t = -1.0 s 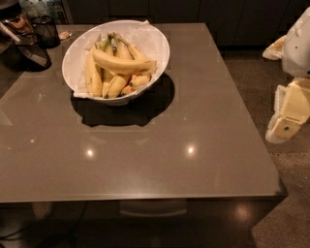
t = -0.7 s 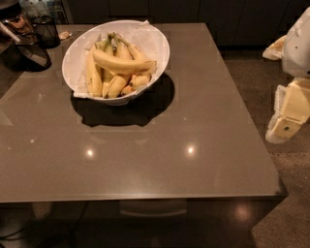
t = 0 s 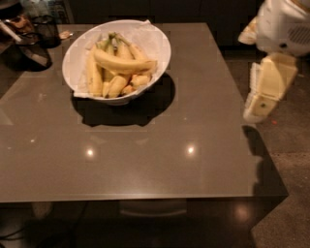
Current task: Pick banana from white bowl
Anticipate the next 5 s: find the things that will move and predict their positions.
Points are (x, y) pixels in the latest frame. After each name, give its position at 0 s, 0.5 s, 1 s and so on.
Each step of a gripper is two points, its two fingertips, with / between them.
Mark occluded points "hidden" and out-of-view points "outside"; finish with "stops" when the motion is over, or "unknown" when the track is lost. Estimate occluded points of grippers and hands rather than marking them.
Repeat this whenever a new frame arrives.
robot gripper: (251, 119)/(241, 40) (237, 108)/(227, 30) (222, 96)/(214, 19) (198, 84)/(189, 18) (176, 73)/(167, 21) (162, 69)/(154, 26) (151, 69)/(144, 30) (146, 71)/(140, 35) (142, 74)/(137, 40) (138, 74)/(134, 44) (134, 75)/(131, 47)

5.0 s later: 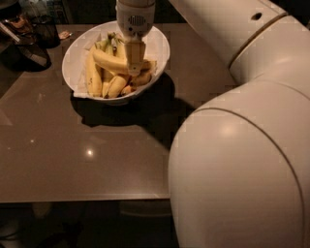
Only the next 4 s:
yellow banana: (124, 64) (124, 64) (124, 64) (123, 63) (123, 61) (122, 58) (120, 54) (118, 53) (116, 60)
robot gripper: (134, 75)/(131, 47) (131, 76)/(129, 50) (130, 76)/(128, 55) (129, 75)/(128, 58) (128, 73)/(127, 56) (126, 71)/(126, 54) (125, 67)/(125, 50) (124, 68)/(125, 50) (121, 77)/(122, 57)

